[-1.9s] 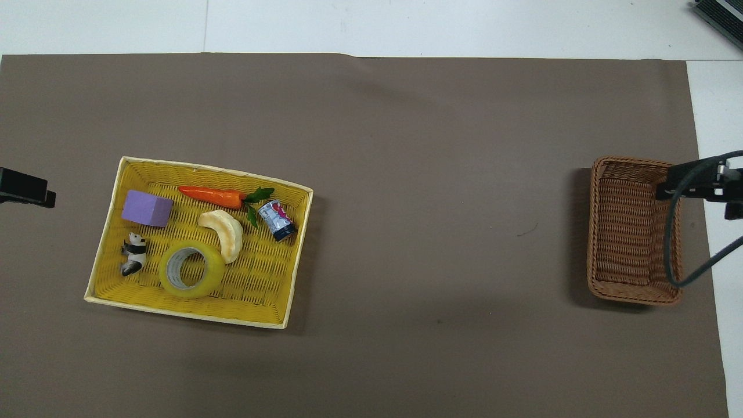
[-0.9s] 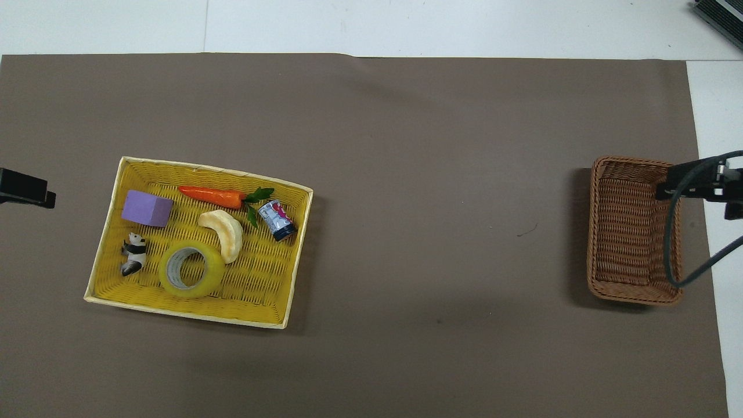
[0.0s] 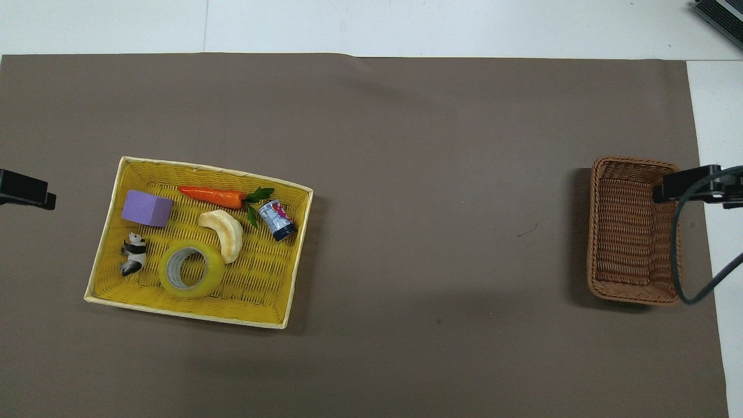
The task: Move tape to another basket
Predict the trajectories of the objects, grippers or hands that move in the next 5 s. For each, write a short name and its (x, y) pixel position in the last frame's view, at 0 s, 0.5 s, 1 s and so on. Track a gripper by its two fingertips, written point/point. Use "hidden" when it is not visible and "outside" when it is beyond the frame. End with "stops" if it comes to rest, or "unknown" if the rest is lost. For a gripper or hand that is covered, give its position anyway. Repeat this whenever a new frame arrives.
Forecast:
robot's left gripper: (47, 201)/outside (47, 202)/outside (46, 202)/outside (45, 202)/outside (47, 204)/outside (51, 207)/outside (72, 215)/(12, 216) (117, 231)/(63, 229) (163, 257)/(119, 257) (184, 268)/(155, 271) (180, 275)/(170, 276)

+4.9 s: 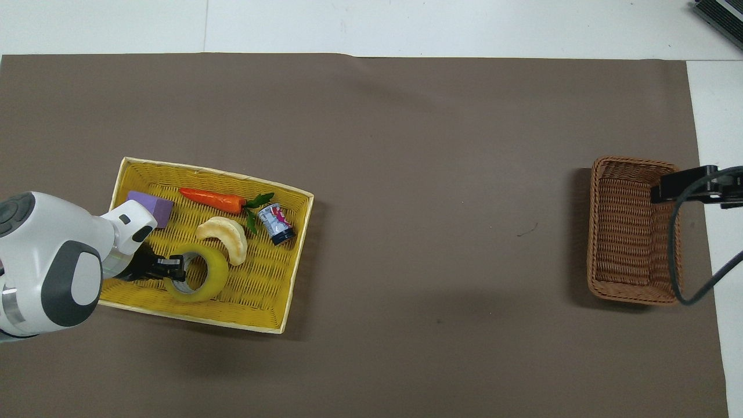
yellow tape roll: (195, 273) (184, 268) (173, 244) (199, 232) (277, 224) (365, 227) (413, 253) (427, 256) (446, 261) (450, 260) (475, 262)
robot's left gripper: (180, 275)/(171, 276) (162, 266)/(152, 267) (153, 246)/(143, 248) (193, 236)/(185, 239) (272, 226)/(265, 229) (360, 233)/(351, 236) (398, 255)/(388, 258) (418, 259)/(408, 261) (422, 254)/(407, 258) (411, 241)/(376, 258) (310, 211)/(279, 231)
robot's right gripper: (723, 199)/(657, 195) (723, 199)/(657, 195) (675, 201)/(613, 200) (578, 228)/(520, 215) (534, 243)/(480, 226) (466, 261)/(418, 243) (467, 263)/(420, 255) (470, 260)/(433, 258) (453, 261)/(447, 260) (452, 261)/(452, 261) (460, 261)/(460, 261)

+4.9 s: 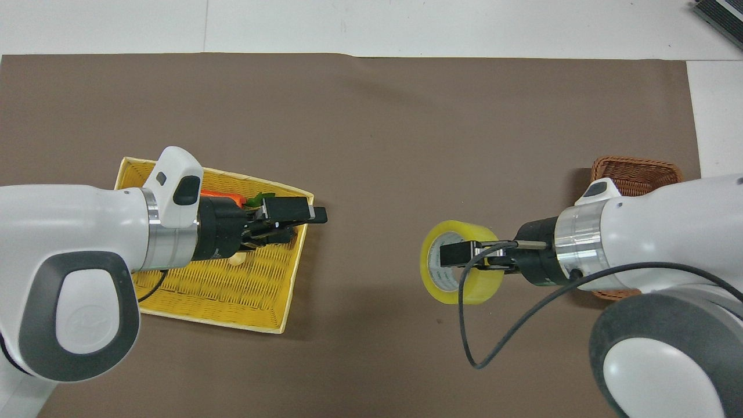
yellow tape roll: (461, 262) (564, 258) (604, 251) (645, 243) (642, 243) (641, 245) (638, 243) (632, 245) stops
robot's left gripper: (323, 212)/(293, 232) (232, 212)/(193, 226) (165, 200)/(112, 199) (115, 195)/(56, 187) (110, 206)/(50, 198) (97, 212)/(34, 203) stops
robot's right gripper: (455, 261)/(455, 261) (557, 257)/(557, 257) (638, 245)/(638, 245) (648, 239)/(648, 239) (640, 244)/(640, 244) (640, 241)/(638, 241) (654, 239)/(640, 240) (684, 208)/(666, 211) (709, 175)/(675, 179) (690, 169)/(637, 172) (662, 187)/(605, 180)

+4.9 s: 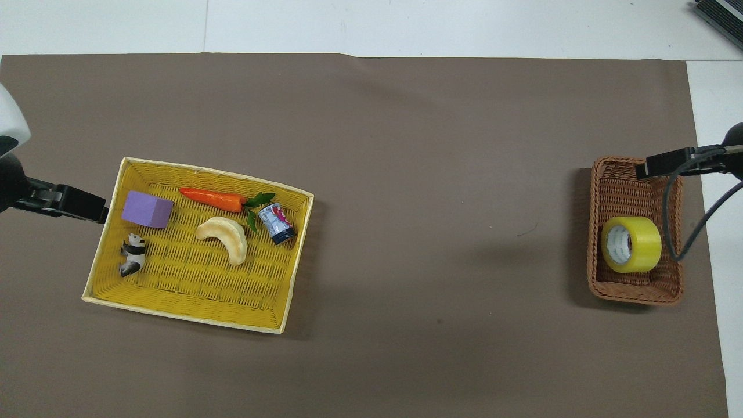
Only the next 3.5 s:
robot's right gripper: (668, 183)/(613, 179) (678, 199)/(612, 193) (705, 209)/(635, 200) (704, 208)/(634, 202) (708, 208)/(638, 202) (707, 227)/(639, 221) (706, 220)/(637, 215) unknown

